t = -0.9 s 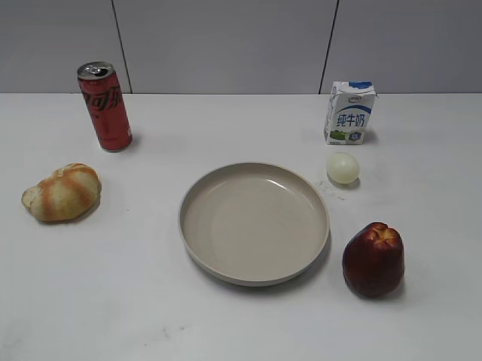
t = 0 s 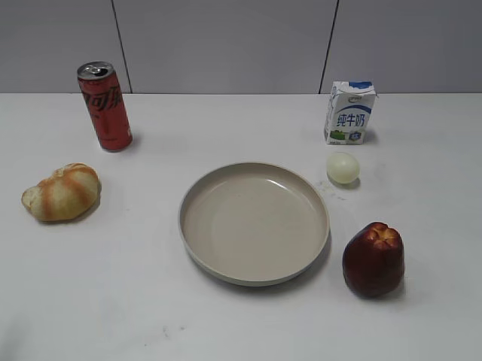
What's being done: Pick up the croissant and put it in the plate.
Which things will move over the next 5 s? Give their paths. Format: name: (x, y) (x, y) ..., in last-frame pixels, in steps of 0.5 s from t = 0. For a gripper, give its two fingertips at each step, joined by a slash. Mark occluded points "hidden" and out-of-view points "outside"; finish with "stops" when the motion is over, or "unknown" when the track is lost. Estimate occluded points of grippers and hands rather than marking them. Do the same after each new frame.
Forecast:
golden croissant: (63, 193) (63, 193) (63, 193) (62, 195) (70, 182) (208, 164) (247, 199) (246, 218) stops
robot's left gripper: outside outside (43, 153)/(78, 172) (61, 195)/(89, 212) (72, 184)/(83, 192) (213, 151)/(221, 165) (244, 205)/(253, 233) (248, 169)/(267, 209) (115, 62)/(152, 78) outside outside

